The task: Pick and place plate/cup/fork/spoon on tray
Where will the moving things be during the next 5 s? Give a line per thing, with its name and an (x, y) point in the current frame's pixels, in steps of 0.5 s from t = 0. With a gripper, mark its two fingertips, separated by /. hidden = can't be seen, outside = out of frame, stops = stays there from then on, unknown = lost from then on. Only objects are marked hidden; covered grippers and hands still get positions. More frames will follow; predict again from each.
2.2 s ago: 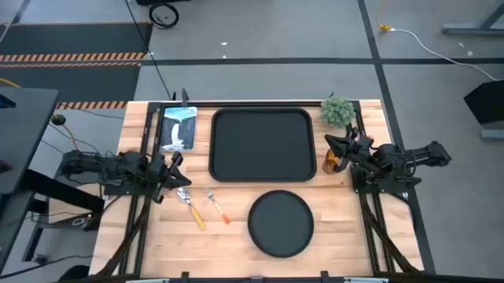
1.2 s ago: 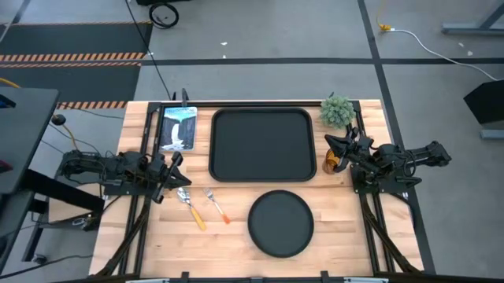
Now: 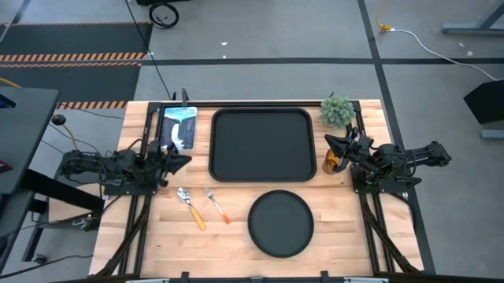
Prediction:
amber plastic cup: (335, 160) (335, 160) (335, 160) (335, 160) (335, 160) (335, 160) (335, 160) (337, 165) (339, 169) (339, 170) (339, 178)
robot's left gripper: (192, 157)/(192, 158) (196, 147)/(196, 148) (211, 145)/(211, 146) (232, 143)/(232, 145) (233, 142)/(234, 144) (233, 143)/(234, 145) stops
robot's right gripper: (325, 136)/(326, 135) (329, 132)/(330, 131) (331, 127)/(331, 127) (335, 133)/(336, 133) (333, 140)/(333, 139) (330, 140)/(331, 140) (329, 147)/(329, 147) (329, 154)/(329, 154) (324, 163)/(324, 163) (339, 153)/(339, 153) (344, 166)/(344, 166)

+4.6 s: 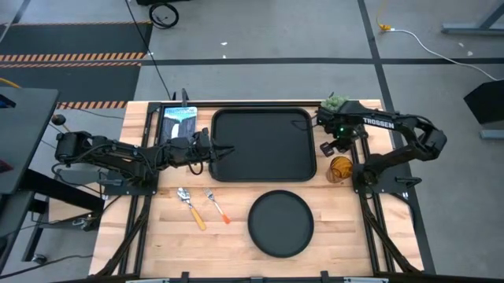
amber plastic cup: (339, 170) (339, 180) (338, 190) (338, 196) stops
robot's left gripper: (234, 146)/(235, 148) (234, 146)/(235, 148) (240, 159)/(240, 161) (267, 179)/(267, 182) (292, 194)/(291, 201) (313, 193)/(312, 200) (329, 191)/(327, 198) (329, 195)/(326, 202) (319, 200)/(316, 207) (314, 205)/(311, 212) (314, 207)/(311, 214)
robot's right gripper: (342, 154)/(342, 153) (342, 168)/(343, 168) (337, 180)/(338, 180) (335, 184)/(335, 184) (336, 177)/(336, 177) (335, 167)/(335, 167) (335, 166)/(335, 166) (335, 167)/(335, 167) (355, 180)/(355, 180) (352, 184)/(352, 184) (351, 190)/(352, 190)

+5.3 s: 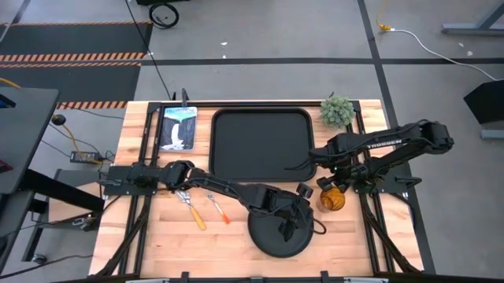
amber plastic cup: (331, 200) (327, 206) (324, 209) (324, 209) (323, 207) (320, 203) (318, 198) (316, 195) hidden hidden hidden
robot's left gripper: (313, 211)/(309, 218) (314, 215)/(310, 223) (321, 212)/(317, 219) (323, 212)/(318, 218) (316, 211)/(311, 216) (314, 212)/(312, 214) (312, 211)/(312, 211) (309, 196)/(309, 196) (301, 143)/(301, 143) (290, 132)/(291, 132) (291, 130)/(291, 134)
robot's right gripper: (342, 194)/(342, 194) (331, 200)/(331, 200) (333, 198)/(333, 198) (336, 189)/(336, 189) (335, 187)/(335, 187) (336, 188)/(336, 188) (334, 182)/(334, 182) (335, 147)/(335, 147) (335, 136)/(335, 136) (333, 136)/(333, 136) (331, 138)/(331, 138)

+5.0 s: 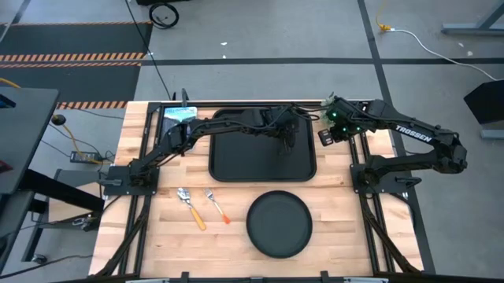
amber plastic cup: hidden (291, 130) (291, 130) (291, 130) (294, 128) (296, 126) (296, 125) (296, 122) (296, 116) stops
robot's left gripper: (291, 130)/(291, 134) (287, 131)/(287, 138) (271, 137)/(271, 141) (279, 129)/(279, 132) (282, 127)/(283, 130) (291, 149)/(291, 152) (293, 139)/(294, 150) (295, 129)/(297, 142) (293, 120)/(296, 134) (287, 115)/(291, 127) (289, 115)/(294, 127)
robot's right gripper: (331, 138)/(331, 138) (330, 137)/(330, 137) (327, 136)/(327, 136) (325, 136)/(326, 136) (325, 137)/(325, 137) (323, 136)/(323, 136) stops

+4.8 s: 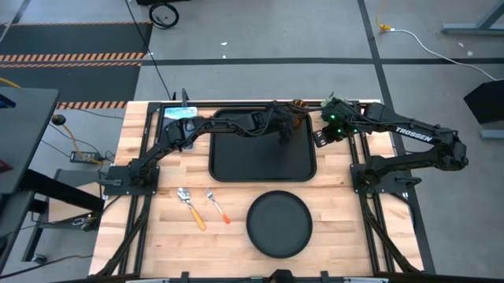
round black plate: (279, 224) (279, 224) (279, 224) (279, 224) (279, 224) (279, 224) (279, 224) (279, 227) (281, 228) (278, 210) (276, 173)
robot's left gripper: (288, 113)/(293, 125) (283, 123)/(285, 136) (264, 138)/(264, 145) (243, 160)/(244, 166) (229, 172)/(230, 178) (227, 186)/(229, 193) (231, 199)/(235, 207) (240, 207)/(242, 214) (241, 206)/(243, 214) (238, 199)/(239, 207) (238, 199)/(239, 208)
robot's right gripper: (321, 138)/(321, 138) (320, 140)/(320, 140) (317, 149)/(317, 149) (298, 182)/(298, 182) (306, 209)/(308, 207) (309, 214)/(314, 210) (307, 220)/(312, 217) (306, 218)/(308, 216) (304, 214)/(305, 213) (301, 189)/(301, 189) (301, 157)/(302, 157)

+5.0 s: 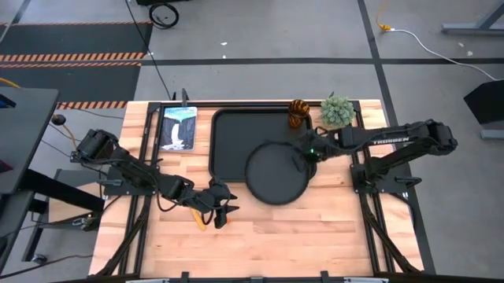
round black plate: (276, 173) (280, 154) stops
robot's left gripper: (238, 199)/(239, 208) (238, 199)/(239, 208) (238, 198)/(239, 207) (238, 197)/(239, 206) (225, 201)/(228, 208) (220, 194)/(225, 197) (216, 196)/(221, 199) (207, 208)/(213, 209) (204, 201)/(211, 200) (211, 199)/(218, 198) (211, 204)/(218, 203)
robot's right gripper: (301, 157)/(302, 157) (306, 147)/(306, 147) (310, 146)/(311, 146) (308, 152)/(311, 152) (301, 143)/(304, 141) (283, 139)/(284, 137) (277, 155)/(278, 151) (280, 180)/(280, 176) (284, 189)/(284, 184) stops

